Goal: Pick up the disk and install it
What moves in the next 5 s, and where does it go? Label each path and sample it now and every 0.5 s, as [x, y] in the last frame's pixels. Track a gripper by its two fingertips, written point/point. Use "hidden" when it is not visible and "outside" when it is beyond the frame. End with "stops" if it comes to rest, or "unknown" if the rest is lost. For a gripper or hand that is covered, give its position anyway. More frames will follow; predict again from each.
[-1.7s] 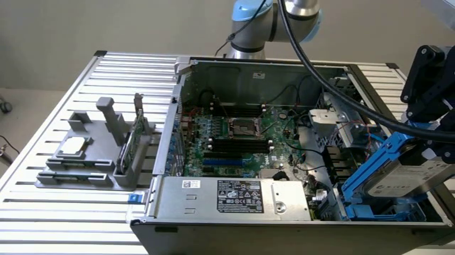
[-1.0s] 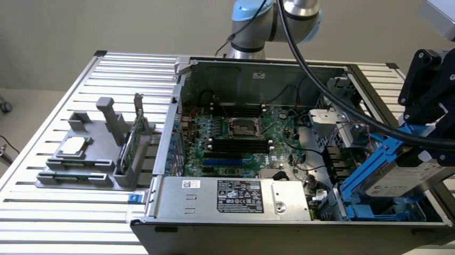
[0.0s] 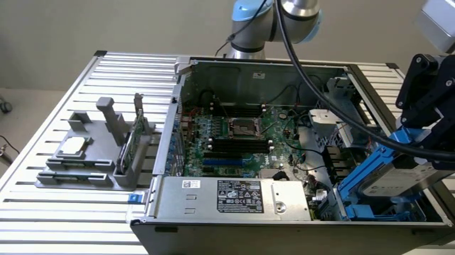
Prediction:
hard disk in blue caddy: [390, 173] [390, 174] [388, 176] [386, 178] [381, 182] [377, 186] [372, 190] [367, 195] [360, 202] stops
gripper: [392, 152]/[401, 169] [393, 153]/[402, 171] [392, 155]/[400, 172] [389, 157]/[398, 174] [388, 158]/[396, 175] [388, 159]/[396, 176] [386, 158]/[394, 176] [385, 155]/[396, 179] stops

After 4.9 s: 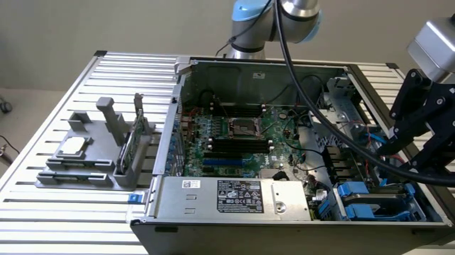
gripper: [385, 158]/[396, 181] [388, 160]/[398, 182] [389, 166]/[394, 177] [388, 170]/[391, 176] [385, 172]/[388, 178] [381, 174]/[384, 181] [379, 177]/[381, 183] [376, 180]/[379, 186] [374, 183]/[376, 189] [371, 185]/[373, 191] [368, 188]/[371, 194]

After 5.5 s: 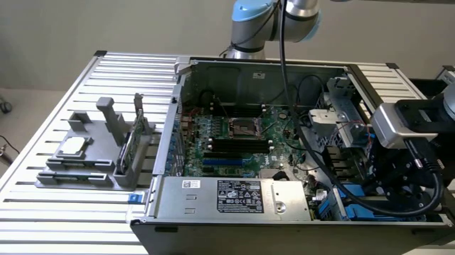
gripper: [367, 189]/[369, 195] [368, 187]/[370, 193] [372, 183]/[374, 189] [374, 179]/[376, 185] [376, 175]/[378, 181] stops

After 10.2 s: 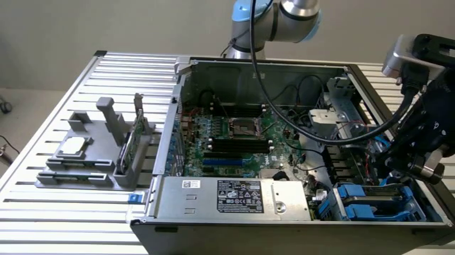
gripper: [382, 166]/[381, 171] [384, 165]/[382, 170] [385, 164]/[383, 169] [387, 164]/[384, 169] [388, 164]/[385, 168] [389, 163]/[386, 167] [391, 163]/[386, 166] [392, 163]/[387, 166] [394, 164]/[389, 167] [396, 165]/[390, 168] [397, 167]/[392, 169]

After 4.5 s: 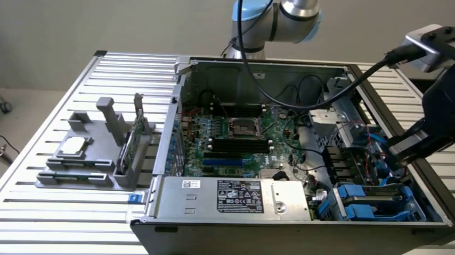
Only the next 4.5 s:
gripper: [396, 165]/[390, 168] [397, 167]/[392, 169] [399, 168]/[393, 170] [401, 169]/[395, 171] [403, 171]/[396, 172] [404, 173]/[397, 174] [405, 176]/[398, 176] [406, 180]/[398, 179] [407, 183]/[400, 182] [409, 184]/[401, 183]

